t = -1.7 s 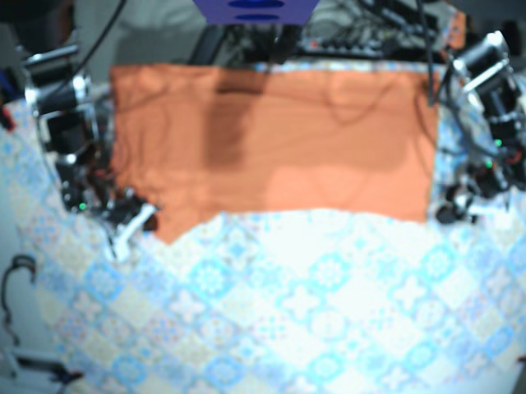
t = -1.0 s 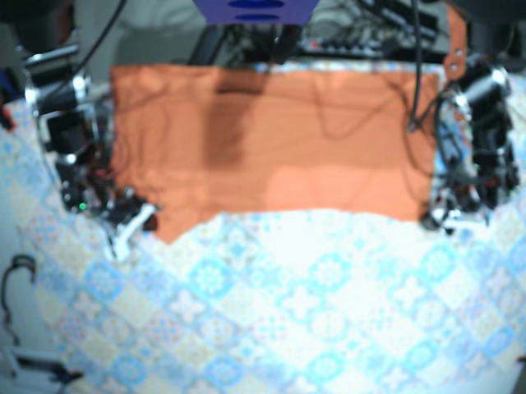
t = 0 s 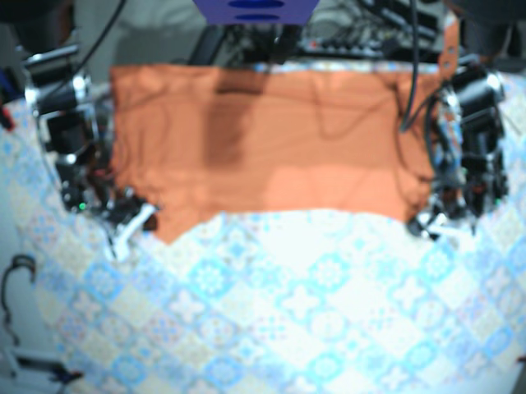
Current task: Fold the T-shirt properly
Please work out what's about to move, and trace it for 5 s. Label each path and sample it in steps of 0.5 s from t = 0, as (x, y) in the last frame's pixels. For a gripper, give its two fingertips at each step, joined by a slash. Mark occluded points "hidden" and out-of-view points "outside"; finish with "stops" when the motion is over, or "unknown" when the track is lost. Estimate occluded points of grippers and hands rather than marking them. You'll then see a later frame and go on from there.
orange T-shirt: (269, 143) (267, 142) (266, 141) (266, 137) (264, 134) (264, 138) (265, 146) (266, 149) (268, 138) (267, 133) (265, 131)
robot's left gripper: (419, 203)/(404, 217) (403, 204)/(402, 205) (415, 186)/(414, 186) (427, 176)/(426, 177) (419, 182)/(418, 182) (426, 177)/(425, 177) (436, 178)/(434, 178) (439, 169)/(438, 169) (437, 159)/(436, 159) (436, 149)/(435, 149) (432, 154)/(430, 154)
robot's right gripper: (163, 198)/(162, 198) (163, 198)/(162, 198) (164, 200)/(163, 200) (171, 189)/(170, 190) (154, 187)/(153, 187) (138, 202)/(137, 202) (139, 222)/(138, 222) (148, 229)/(147, 229) (145, 185)/(144, 185) (138, 170)/(137, 170) (137, 170)/(136, 170)

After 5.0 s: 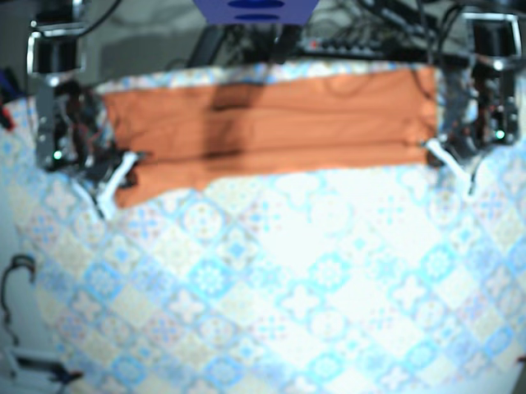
orange T-shirt: (265, 131) (262, 128) (262, 126) (264, 123) (266, 122) (266, 121) (267, 121) (268, 120) (268, 120) (268, 120) (275, 119)
robot's left gripper: (432, 154)/(430, 154) (436, 151)/(435, 151) (435, 147)/(434, 147) (435, 147)/(434, 147) (434, 141)/(433, 141) (433, 137)/(432, 137) (428, 124)/(427, 124) (428, 119)/(427, 119) (435, 120)/(421, 118) (442, 117)/(415, 113) (442, 113)/(415, 109)
robot's right gripper: (137, 170)/(136, 170) (130, 172)/(129, 173) (124, 156)/(123, 157) (132, 138)/(131, 138) (135, 131)/(134, 131) (136, 124)/(135, 124) (136, 125)/(135, 125) (136, 122)/(135, 122) (145, 114)/(124, 117) (136, 120)/(107, 122) (114, 136)/(84, 137)

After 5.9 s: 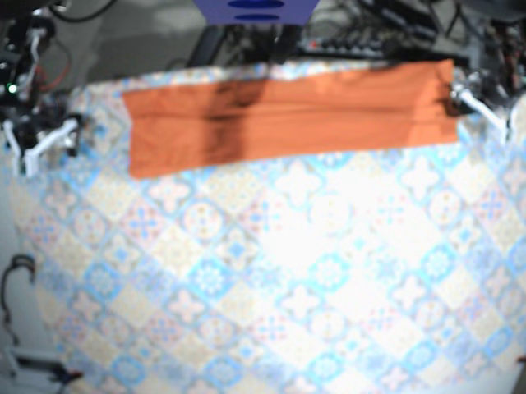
robot's left gripper: (474, 103)/(448, 104) (476, 101)/(449, 102) (474, 93)/(440, 91) (474, 97)/(437, 92) (473, 105)/(434, 95) (506, 112)/(471, 114) (494, 74)/(478, 95) (478, 93)/(455, 110) (471, 93)/(448, 109) (446, 108)/(418, 115) (447, 100)/(418, 107)
robot's right gripper: (82, 143)/(52, 141) (95, 135)/(65, 133) (98, 134)/(68, 133) (98, 134)/(67, 133) (80, 140)/(50, 137) (61, 140)/(32, 135) stops

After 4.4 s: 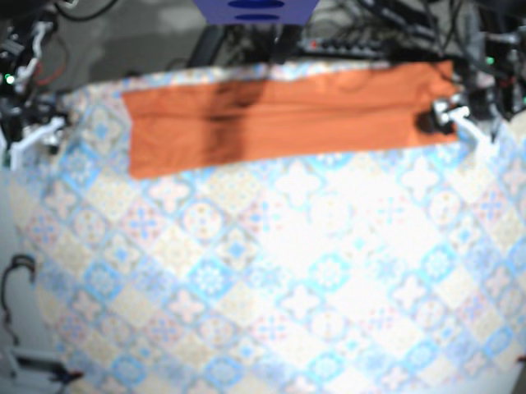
orange T-shirt: (290, 118) (290, 117) (289, 116) (279, 118) (269, 120) (256, 121) (241, 123) (235, 122) (232, 122) stops
robot's left gripper: (450, 107)/(423, 116) (446, 102)/(418, 109) (440, 93)/(426, 97) (434, 94)/(432, 95) (404, 111)/(402, 110) (344, 124)/(342, 122) (308, 123)/(306, 122) (287, 118)/(286, 117) (273, 121)/(271, 119) (264, 128)/(263, 126) (267, 126)/(264, 124)
robot's right gripper: (61, 140)/(32, 135) (63, 140)/(33, 135) (62, 140)/(33, 135) (63, 140)/(33, 134) (67, 138)/(37, 132) (67, 137)/(37, 131) (69, 136)/(39, 130) (69, 133)/(40, 127) (75, 129)/(46, 123) stops

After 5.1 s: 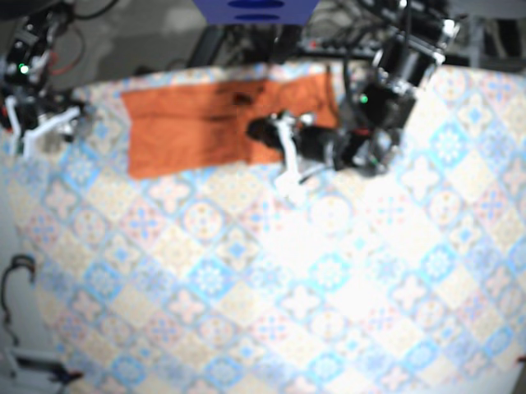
orange T-shirt: (229, 123) (229, 123) (229, 123) (229, 123) (228, 122) (219, 119) stops
robot's left gripper: (269, 128)/(261, 122) (279, 142)/(254, 124) (310, 148)/(290, 138) (324, 126)/(323, 125) (305, 125)/(304, 125) (266, 112)/(265, 111) (249, 108)/(248, 108) (233, 106)/(233, 105) (221, 93)/(221, 93) (223, 98)/(222, 97) (261, 147)/(260, 147)
robot's right gripper: (79, 128)/(49, 122) (79, 128)/(49, 122) (78, 129)/(49, 123) (79, 129)/(49, 123) (79, 129)/(50, 122) (79, 129)/(50, 122) (83, 128)/(54, 121) (91, 124)/(62, 117) (96, 128)/(68, 122) (98, 128)/(69, 121) (100, 128)/(72, 121)

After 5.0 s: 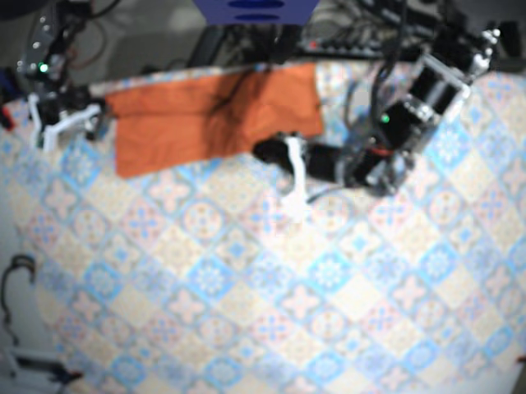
robot's left gripper: (261, 147)/(260, 147) (271, 119)/(271, 118) (215, 106)/(214, 105) (253, 129)/(252, 129) (230, 106)/(229, 105) (241, 94)/(240, 93) (258, 120)/(258, 119) (290, 126)/(289, 126) (330, 129)/(324, 125) (335, 130)/(329, 126) (335, 131)/(329, 127)
robot's right gripper: (100, 128)/(72, 121) (111, 124)/(83, 118) (113, 124)/(85, 117) (117, 116)/(89, 108) (116, 122)/(88, 115) (115, 121)/(88, 114) (124, 118)/(99, 117) (98, 133)/(72, 126) (124, 133)/(97, 132) (132, 120)/(107, 119) (135, 117)/(113, 116)

